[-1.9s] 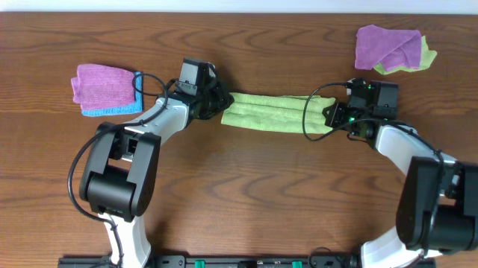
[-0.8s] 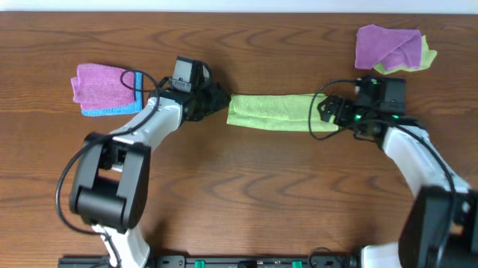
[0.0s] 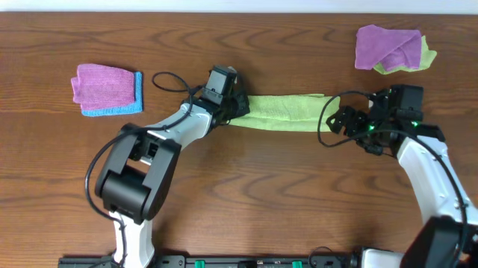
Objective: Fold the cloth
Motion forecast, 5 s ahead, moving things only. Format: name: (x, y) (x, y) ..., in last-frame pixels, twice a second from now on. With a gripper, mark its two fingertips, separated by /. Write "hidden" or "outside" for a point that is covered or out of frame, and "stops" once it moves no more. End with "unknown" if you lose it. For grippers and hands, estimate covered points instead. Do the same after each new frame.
light green cloth: (282, 112) (282, 112) (282, 112) (280, 113) (274, 113) (266, 111) (258, 109) (255, 106) (250, 105) (245, 104) (240, 106)
robot's left gripper: (245, 104)/(245, 104) (244, 107)/(244, 107) (243, 108)/(244, 107) (243, 108)/(243, 108) (242, 109)/(242, 109) (242, 109)/(242, 109) (236, 104)/(236, 104) (228, 95)/(229, 95) (213, 87)/(214, 87) (198, 87)/(199, 87) (186, 82)/(187, 82)
robot's right gripper: (328, 120)/(355, 136) (321, 120)/(344, 138) (316, 108)/(334, 123) (318, 117)/(318, 117) (309, 106)/(309, 106) (281, 100)/(281, 100) (274, 100)/(274, 100) (267, 97)/(267, 97) (258, 96)/(258, 96) (241, 95)/(241, 95) (222, 101)/(235, 102)

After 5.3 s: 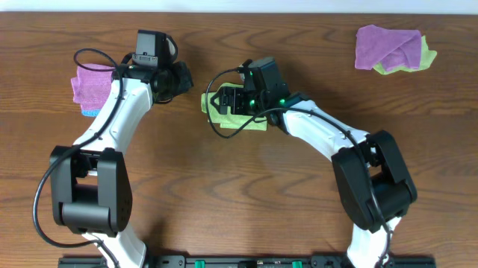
light green cloth: (237, 106) (237, 106) (237, 106) (237, 106) (237, 106) (237, 106) (237, 106) (238, 106) (240, 105) (230, 98) (194, 81)
robot's left gripper: (186, 82)/(187, 82) (180, 86)/(189, 82) (174, 97)/(196, 87) (183, 120)/(204, 106) (215, 134)/(234, 116) (225, 128)/(243, 106) (226, 129)/(241, 104) (228, 126)/(242, 101) (234, 115)/(238, 106) (235, 105)/(235, 105) (195, 81)/(196, 81)
robot's right gripper: (211, 101)/(237, 103) (260, 88)/(291, 86) (325, 154)/(365, 146) (353, 190)/(398, 190) stops

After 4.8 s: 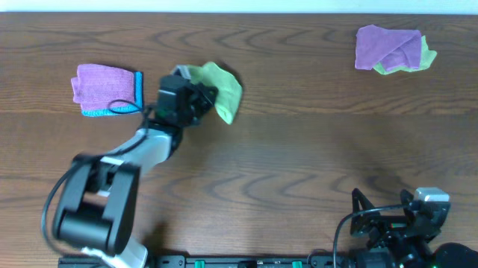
light green cloth: (214, 89) (164, 69) (121, 65) (110, 69) (107, 73) (104, 77) (103, 80) stops
robot's left gripper: (213, 89)/(214, 89) (161, 72)/(161, 72) (117, 67)/(118, 67) (115, 72)/(115, 71) (103, 74)/(103, 74) (105, 83)/(107, 80) (85, 99)/(92, 76) (85, 107)/(93, 80) (72, 103)/(88, 76) (76, 117)/(101, 97) (87, 151)/(128, 145)

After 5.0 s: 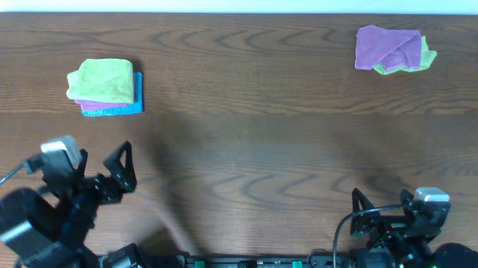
robot's left gripper: (87, 151)/(128, 145) (126, 171)/(164, 176) (130, 180)/(166, 183) (124, 187)/(161, 186) stops
robot's right gripper: (355, 190)/(399, 191) (355, 190)/(399, 191) (355, 190)/(399, 191) (355, 190)/(399, 191) (355, 190)/(399, 191) (342, 176)/(385, 174) (327, 188)/(366, 179) (331, 187)/(370, 182) stops

